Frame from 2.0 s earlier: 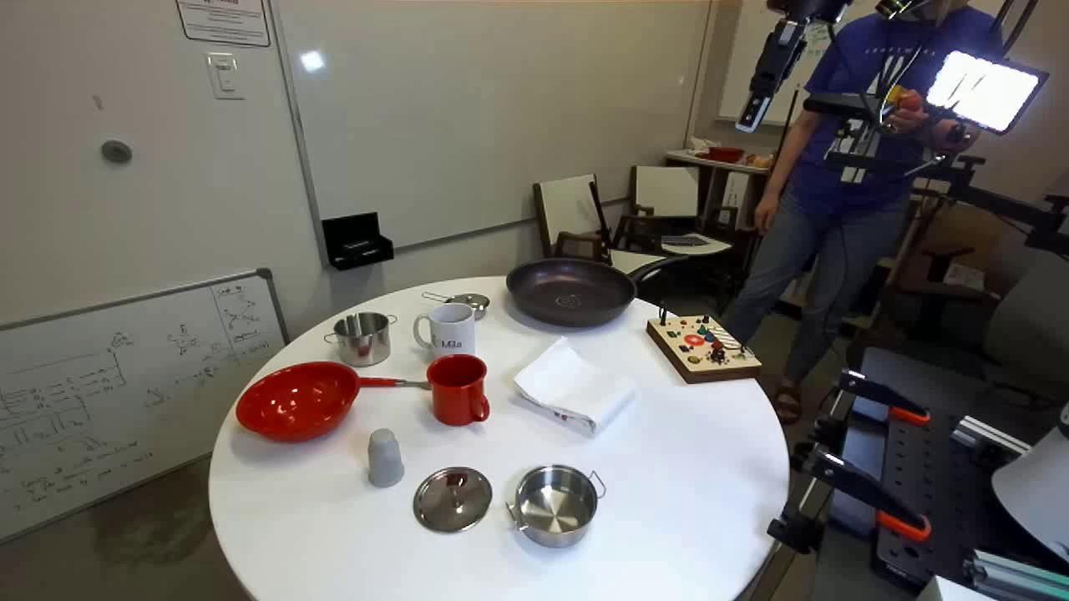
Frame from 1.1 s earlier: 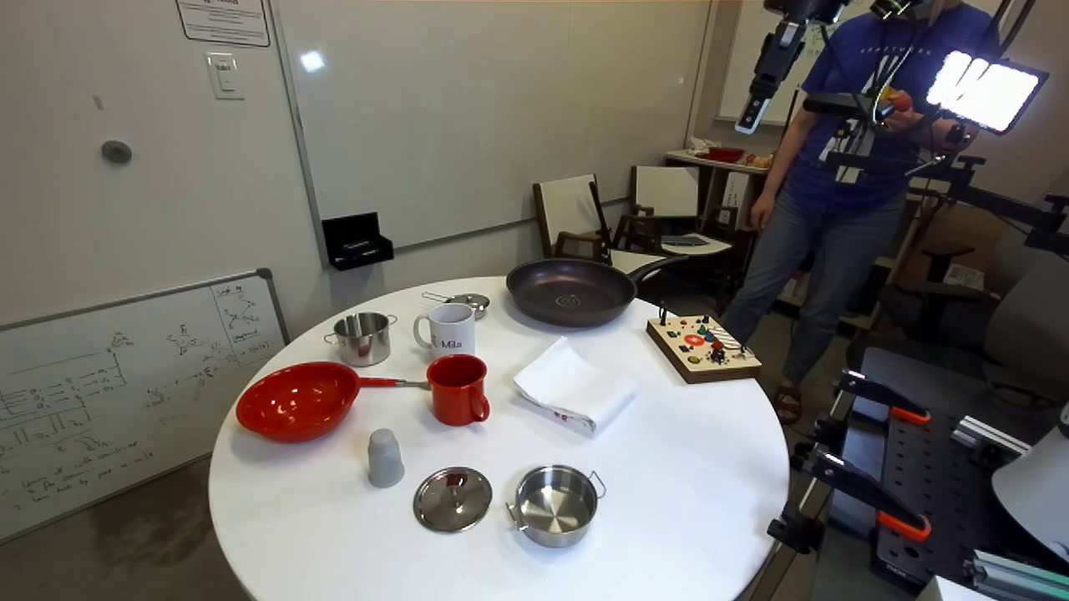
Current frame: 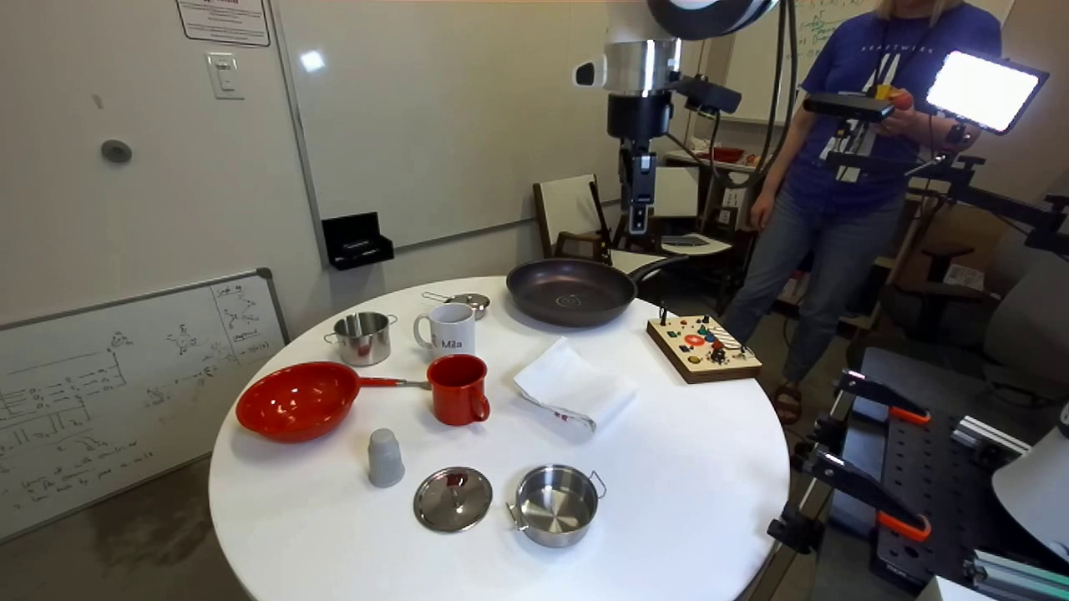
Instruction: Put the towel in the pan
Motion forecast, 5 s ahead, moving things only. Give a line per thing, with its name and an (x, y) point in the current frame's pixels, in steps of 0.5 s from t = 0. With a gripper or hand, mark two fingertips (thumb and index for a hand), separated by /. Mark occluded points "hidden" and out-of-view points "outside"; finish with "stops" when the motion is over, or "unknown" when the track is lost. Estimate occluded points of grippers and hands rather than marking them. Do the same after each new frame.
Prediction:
human hand on the left: (763, 224)/(758, 232) (749, 224)/(743, 232) (735, 223)/(728, 231) (720, 222)/(714, 231) (716, 223)/(709, 231) (738, 227)/(733, 235) (757, 228)/(752, 236) (761, 226)/(756, 235) (753, 225)/(748, 234) stops
human hand on the right: (894, 100)/(879, 119) (884, 99)/(871, 117) (863, 96)/(849, 115) (841, 94)/(827, 113) (835, 93)/(820, 112) (873, 95)/(859, 113) (900, 97)/(885, 116) (897, 99)/(881, 120) (887, 98)/(872, 120) (880, 96)/(865, 119) (879, 96)/(862, 119)
gripper: (627, 207)/(635, 229) (626, 224)/(637, 246) (609, 245)/(617, 270) (597, 254)/(601, 281) (584, 257)/(588, 287) (576, 297)/(585, 327) (575, 320)/(589, 347) (569, 342)/(587, 369) (571, 348)/(591, 374) (566, 355)/(588, 381) (562, 366)/(585, 390)

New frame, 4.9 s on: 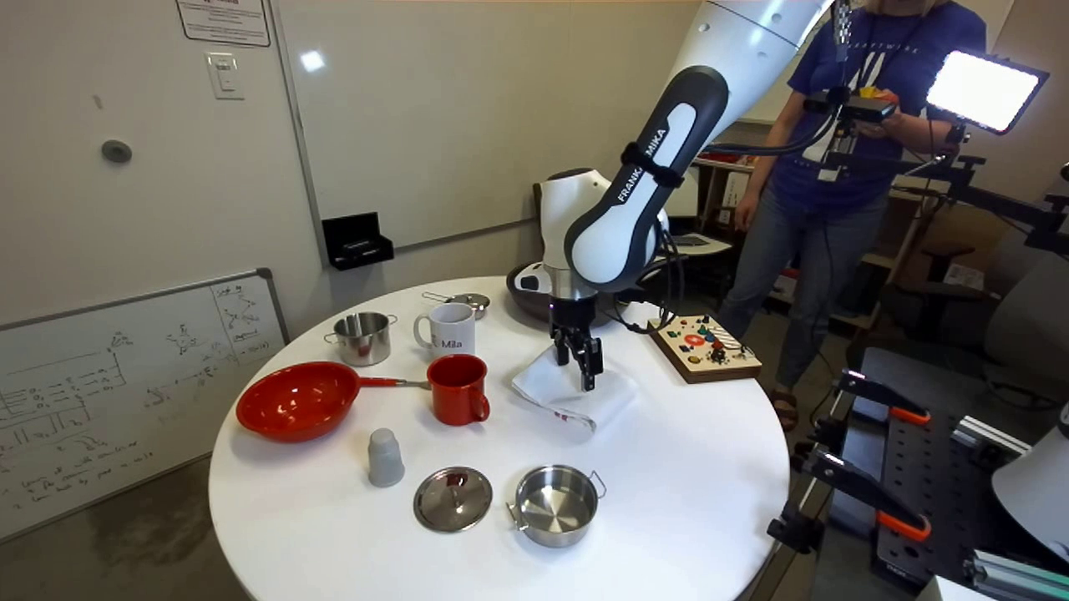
white towel with red stripes: (575, 386) (573, 387) (571, 389) (569, 387) (569, 387) (573, 384) (574, 370) (578, 352) (587, 324) (596, 297) (612, 262)
human hand on the right: (879, 95)/(862, 119) (880, 97)/(863, 120) (880, 97)/(864, 120) (880, 97)/(864, 120) (880, 97)/(864, 120) (883, 97)/(866, 120) (886, 97)/(871, 120) (890, 97)/(875, 120) (896, 97)/(880, 120) (902, 97)/(886, 120) (908, 99)/(891, 122)
gripper: (563, 363)/(586, 388) (560, 370)/(583, 394) (561, 376)/(578, 395) (567, 383)/(572, 388) (569, 384)/(570, 386) (576, 380)/(578, 382) (579, 350)/(581, 352) (585, 332)/(587, 334) (592, 308)/(594, 310) (599, 268)/(600, 271) (608, 224)/(609, 226)

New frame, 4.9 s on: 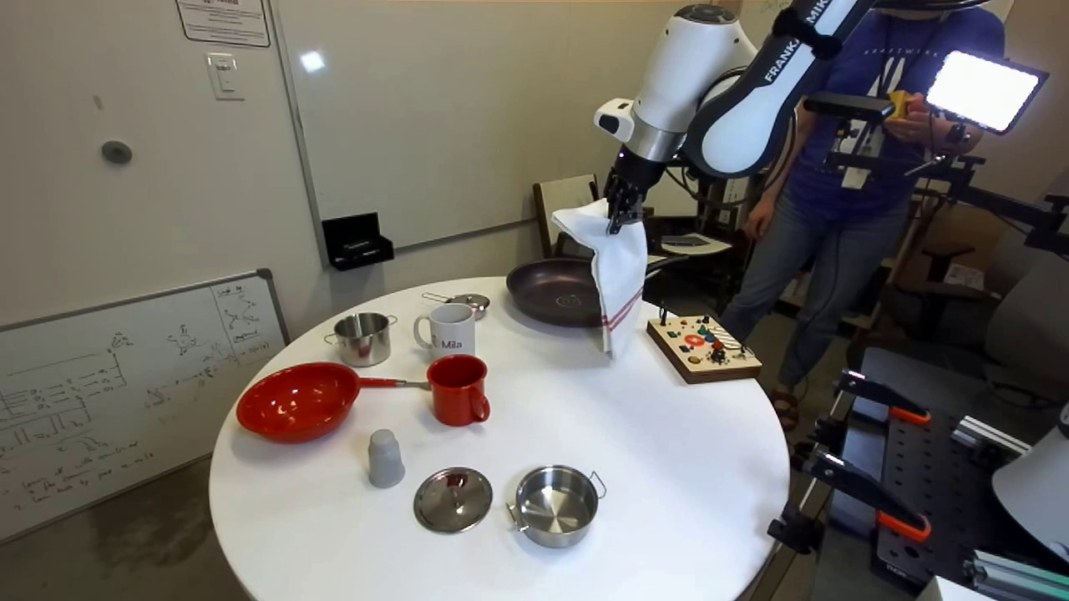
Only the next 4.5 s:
white towel with red stripes: (611, 267) (616, 232) (613, 230) (608, 233) (604, 235) (600, 238) (603, 249) (606, 257) (603, 293) (603, 299)
gripper: (607, 230)/(608, 233) (615, 193)/(616, 196) (612, 189)/(613, 192) (610, 168)/(610, 171) (601, 166)/(601, 169) (598, 196)/(598, 198) (600, 221)/(600, 223) (600, 226)/(600, 227) (599, 217)/(601, 230) (592, 190)/(595, 214)

